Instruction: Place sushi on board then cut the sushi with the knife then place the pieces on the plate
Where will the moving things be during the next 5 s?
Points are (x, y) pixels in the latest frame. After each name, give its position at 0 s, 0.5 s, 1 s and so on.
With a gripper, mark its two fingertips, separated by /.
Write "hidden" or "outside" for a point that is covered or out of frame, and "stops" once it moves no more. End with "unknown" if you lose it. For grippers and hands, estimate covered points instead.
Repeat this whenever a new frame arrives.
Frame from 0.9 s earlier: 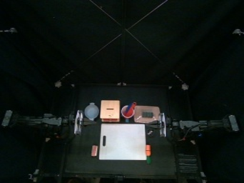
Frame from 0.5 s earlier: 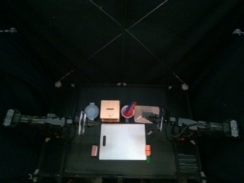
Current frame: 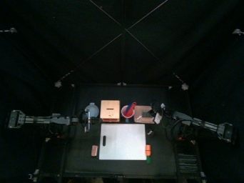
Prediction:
dark green sushi roll: (148, 115) (148, 115) (148, 115) (148, 115) (148, 115) (148, 115) (146, 116) (141, 124) (134, 132) (128, 137) (126, 139)
robot's right gripper: (147, 114)/(148, 112) (147, 118)/(149, 110) (146, 118)/(148, 110) (145, 118)/(146, 110) (145, 118)/(146, 111) (145, 118)/(146, 113) (143, 121)/(145, 116) (138, 127)/(141, 123) (132, 134)/(136, 131) (125, 140)/(130, 138) (122, 141)/(128, 140)

